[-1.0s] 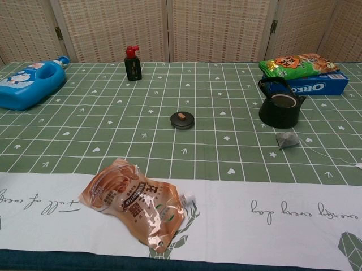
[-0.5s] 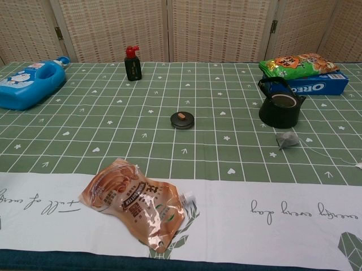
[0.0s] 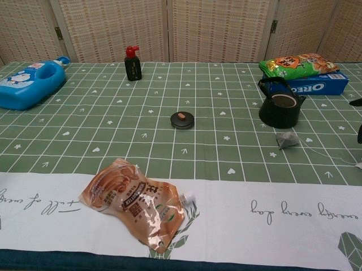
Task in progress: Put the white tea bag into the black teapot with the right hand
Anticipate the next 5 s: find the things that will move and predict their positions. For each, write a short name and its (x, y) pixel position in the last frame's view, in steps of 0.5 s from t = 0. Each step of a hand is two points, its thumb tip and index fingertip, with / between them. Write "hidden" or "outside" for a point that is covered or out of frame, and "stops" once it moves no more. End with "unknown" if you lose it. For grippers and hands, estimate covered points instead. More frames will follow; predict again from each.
white tea bag: (287, 139) (287, 139) (287, 139) (287, 139) (287, 139) (287, 139) (287, 139) (318, 122) (295, 92) (322, 92) (286, 96)
right robot hand: (361, 159)/(359, 142) (361, 164)/(358, 150) (361, 168)/(355, 158) (361, 168)/(356, 162) (360, 167)/(359, 164) (360, 158)/(359, 154) (355, 120)/(358, 115) (350, 67)/(355, 60) (338, 31)/(344, 22) (320, 31)/(325, 24) (312, 41)/(316, 34)

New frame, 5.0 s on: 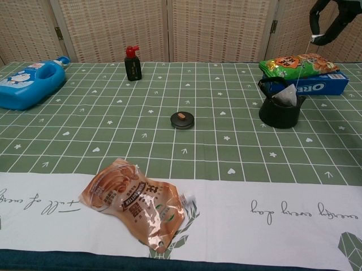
white tea bag: (286, 96) (286, 100) (286, 100) (286, 100) (286, 100) (286, 100) (286, 100) (286, 100) (285, 100) (284, 101) (284, 106)
right robot hand: (312, 41)/(316, 34) (315, 58)/(317, 50) (314, 58)/(318, 50) (335, 85)/(324, 74) outside outside (340, 117)/(311, 86) (330, 100)/(304, 77) (330, 107)/(305, 88) (312, 114)/(291, 97) (299, 120)/(280, 104)

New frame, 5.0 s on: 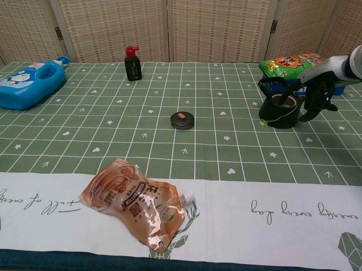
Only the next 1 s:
right robot hand: (299, 120)/(280, 104) (313, 103)/(291, 84) outside

